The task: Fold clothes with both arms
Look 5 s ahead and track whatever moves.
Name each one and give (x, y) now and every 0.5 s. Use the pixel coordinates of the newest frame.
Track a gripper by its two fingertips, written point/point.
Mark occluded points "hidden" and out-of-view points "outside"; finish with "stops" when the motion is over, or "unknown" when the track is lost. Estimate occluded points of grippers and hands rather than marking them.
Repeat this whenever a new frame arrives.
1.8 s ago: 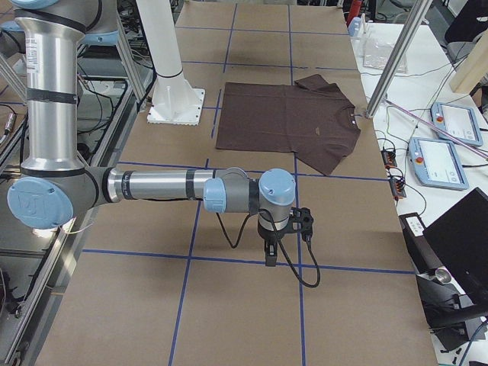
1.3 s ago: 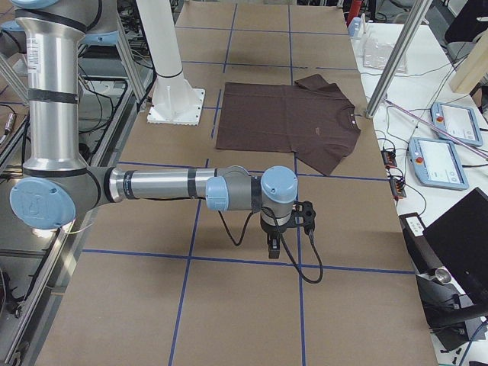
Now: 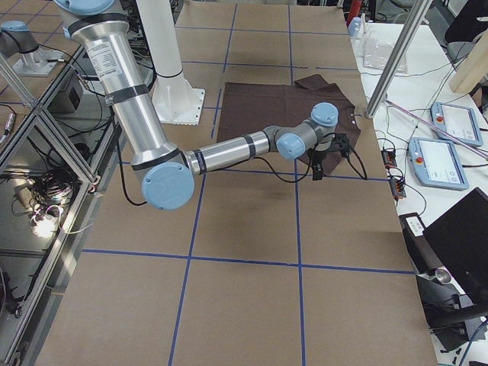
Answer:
robot's left gripper: outside outside outside outside outside outside outside outside outside outside/(306, 4) (308, 30)/(309, 37)
robot's right gripper: (312, 160)/(316, 179) (327, 154)/(329, 171) (327, 162)/(329, 178) (325, 164)/(327, 179) (326, 164)/(327, 178) (326, 170)/(327, 175) (329, 161)/(329, 162) (325, 127)/(325, 127) (318, 120)/(319, 123) (319, 115)/(324, 128) (323, 121)/(325, 137)

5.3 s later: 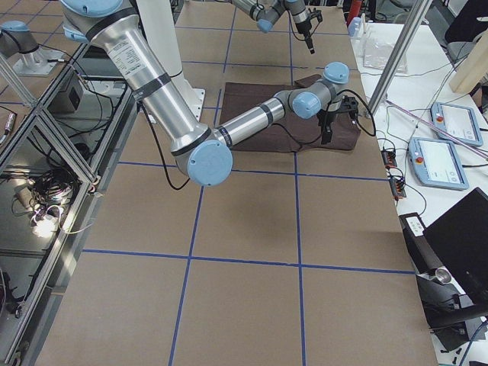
robot's left gripper: (311, 47)/(313, 54) (314, 65)/(316, 73) (315, 69)/(317, 77) (317, 70)/(319, 78) (318, 71)/(319, 77) (319, 74)/(319, 76) (320, 75)/(320, 75) (320, 73)/(321, 75) (320, 68)/(321, 76) (317, 68)/(319, 77) (315, 70)/(318, 79)

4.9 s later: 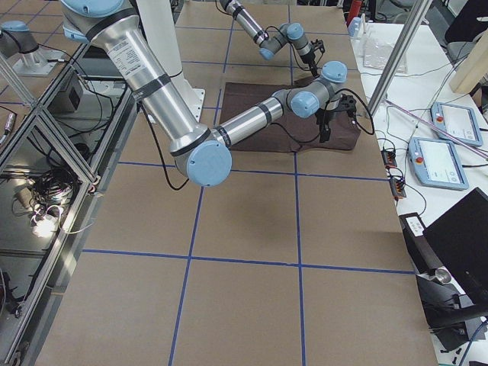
robot's left gripper: (316, 70)/(318, 79) (316, 72)/(318, 79) (318, 76)/(318, 77) (316, 77)/(316, 77) (319, 86)/(319, 87) (321, 94)/(321, 94) (319, 96)/(319, 96) (317, 92)/(320, 96) (302, 77)/(304, 84) (288, 60)/(288, 65) (284, 56)/(284, 61)
robot's right gripper: (318, 125)/(322, 142) (318, 124)/(322, 141) (318, 124)/(322, 141) (318, 124)/(322, 141) (318, 124)/(322, 141) (318, 124)/(322, 141) (318, 124)/(322, 141) (317, 124)/(321, 141) (291, 125)/(291, 142) (250, 133)/(246, 148) (227, 139)/(223, 154)

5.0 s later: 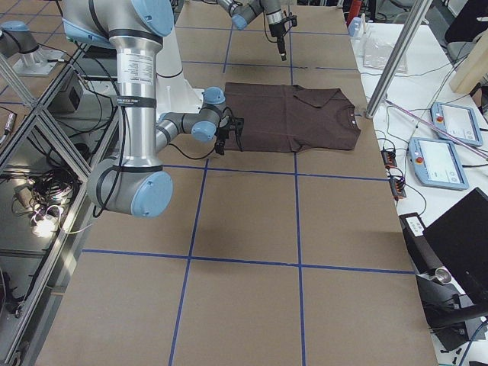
robot's left gripper: (284, 56)/(284, 61) (284, 56)/(284, 60) (285, 55)/(285, 60) (285, 55)/(285, 60) (285, 54)/(285, 59) (285, 54)/(285, 59) (274, 59)/(277, 64) (238, 76)/(243, 81) (227, 79)/(232, 86) (224, 80)/(230, 87) (226, 83)/(228, 87)
robot's right gripper: (227, 139)/(222, 154) (221, 140)/(217, 154) (219, 140)/(215, 154) (219, 141)/(216, 153) (220, 143)/(218, 150) (219, 145)/(219, 145) (222, 138)/(222, 139) (225, 131)/(225, 131) (226, 128)/(225, 128) stops

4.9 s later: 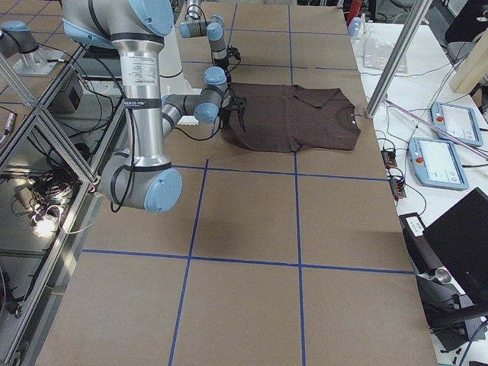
dark brown T-shirt: (288, 117) (288, 117) (285, 116) (274, 112) (267, 110) (268, 109) (273, 109) (278, 109) (282, 109) stops
robot's left gripper: (225, 82)/(229, 87) (226, 83)/(228, 86) (226, 81)/(226, 81) (221, 70)/(221, 70) (198, 59)/(198, 59) (212, 55)/(212, 56) (238, 57)/(239, 57) (270, 65)/(270, 65) (287, 66)/(288, 66) (291, 66)/(291, 67) (293, 67)/(294, 67)
robot's right gripper: (227, 128)/(227, 128) (228, 128)/(228, 128) (229, 127)/(228, 127) (222, 122)/(222, 123) (204, 114)/(204, 115) (227, 113)/(227, 113) (265, 111)/(265, 111) (293, 116)/(293, 116) (309, 121)/(309, 121) (314, 126)/(314, 126) (318, 123)/(318, 123)

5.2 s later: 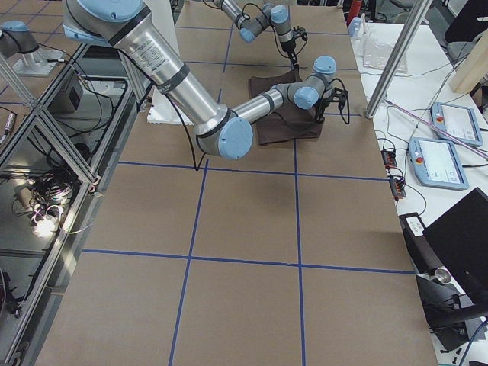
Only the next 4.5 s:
dark brown T-shirt: (285, 109) (286, 109) (286, 110) (287, 110) (287, 110) (287, 110) (287, 110) (287, 110) (268, 119) (248, 128)
robot's left gripper: (295, 67)/(295, 67) (300, 67)/(300, 68) (302, 66)/(302, 67) stops
robot's right gripper: (319, 122)/(319, 122) (320, 120)/(320, 121) (322, 121)/(322, 122) (322, 117)/(321, 123) (302, 113)/(298, 128) (270, 127)/(267, 142) (267, 134)/(264, 147) (266, 139)/(265, 142) (255, 140)/(255, 140) (208, 141)/(208, 141)

